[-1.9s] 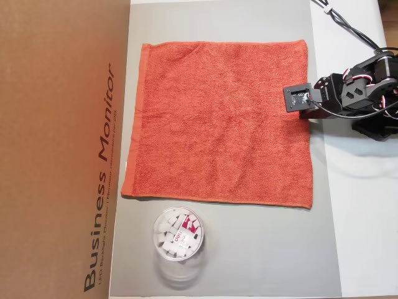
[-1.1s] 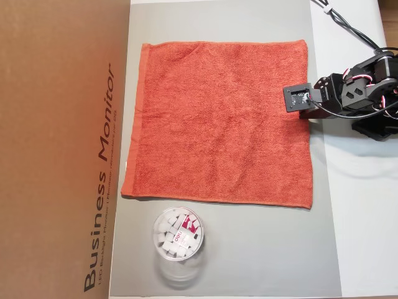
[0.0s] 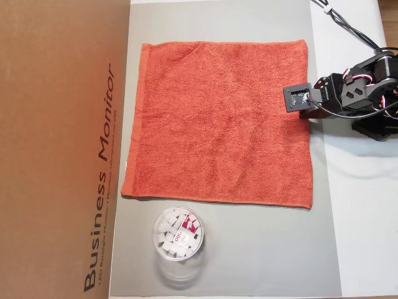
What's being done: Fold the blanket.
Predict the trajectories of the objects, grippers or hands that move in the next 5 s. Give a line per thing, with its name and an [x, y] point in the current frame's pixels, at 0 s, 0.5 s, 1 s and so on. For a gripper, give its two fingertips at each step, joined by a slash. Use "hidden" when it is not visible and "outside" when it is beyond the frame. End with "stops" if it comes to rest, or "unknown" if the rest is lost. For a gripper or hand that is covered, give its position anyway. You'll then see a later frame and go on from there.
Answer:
gripper: [300, 115]/[300, 115] [303, 112]/[303, 112] [296, 105]/[296, 105] [302, 130]/[302, 130] [329, 160]/[328, 160] [342, 173]/[327, 169] [332, 198]/[317, 195] [323, 199]/[308, 196] [317, 205]/[302, 202] [316, 204]/[301, 199] [311, 209]/[297, 203]

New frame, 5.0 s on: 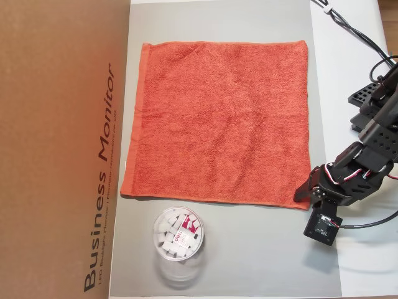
orange towel: [220, 124] [222, 126] [224, 126] [227, 126] [228, 123] [223, 118] [218, 111] [213, 105] [209, 103] [205, 99] [201, 94]
gripper: [311, 209]/[297, 203] [309, 208]/[305, 206] [308, 207]/[307, 207] [319, 203]/[318, 202] [323, 176]/[322, 176] [308, 140]/[307, 140] [281, 101]/[281, 100] [251, 60]/[251, 59] [220, 46]/[220, 45] [191, 39]/[191, 38] [175, 16]/[175, 15]

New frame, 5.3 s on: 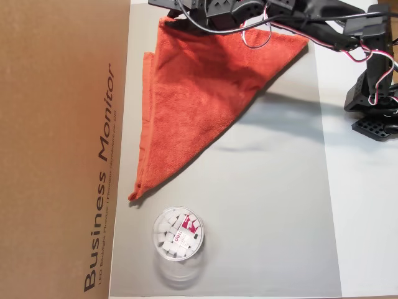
gripper: [164, 20]/[164, 19] [151, 28]/[151, 27] [153, 43]/[153, 42] [155, 51]/[157, 34] [148, 41]/[150, 20] [159, 21]/outside [198, 4]/outside outside [269, 3]/[279, 7] [289, 23]/[299, 34] [295, 38]/[307, 49]

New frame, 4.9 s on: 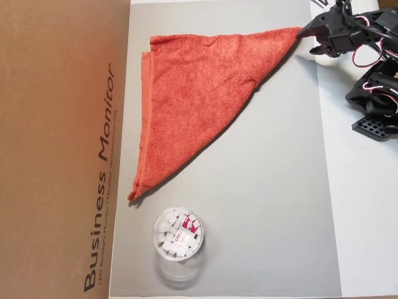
orange towel: [197, 93] [197, 93] [197, 93] [197, 93] [197, 93] [197, 93] [202, 91] [213, 85] [222, 79] [222, 76] [219, 76]
gripper: [296, 38]/[307, 49] [292, 40]/[304, 51] [283, 36]/[295, 47] [285, 33]/[290, 37] [280, 30]/[286, 34] [281, 37]/[293, 41] [285, 35]/[285, 35] [308, 37]/[308, 37] outside outside outside

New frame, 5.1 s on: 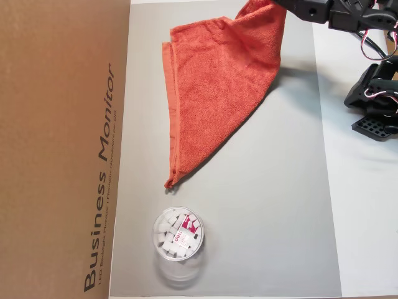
orange towel: [218, 76] [213, 84] [207, 93] [203, 99] [202, 103] [200, 109] [198, 118] [197, 121] stops
gripper: outside outside [197, 24]/[197, 23] [186, 96]/[186, 96] [183, 119]/[182, 118] [174, 144]/[174, 144] [176, 179]/[176, 179] [178, 184]/[170, 175] [193, 197]/[184, 187] [204, 197]/[197, 186] [197, 196]/[190, 183]

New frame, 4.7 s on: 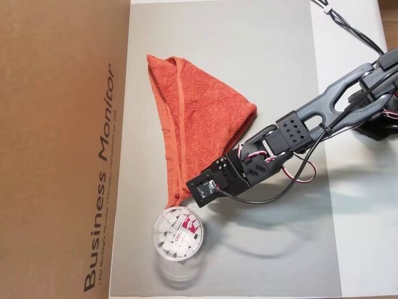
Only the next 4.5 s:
gripper: [204, 197]/[197, 185] [190, 184]/[183, 171] [177, 128]/[174, 114] [206, 73]/[206, 73] [234, 60]/[234, 60] [267, 74]/[267, 74] [277, 81]/[277, 81] [277, 85]/[277, 85] [276, 93]/[276, 93] [282, 100]/[282, 100]

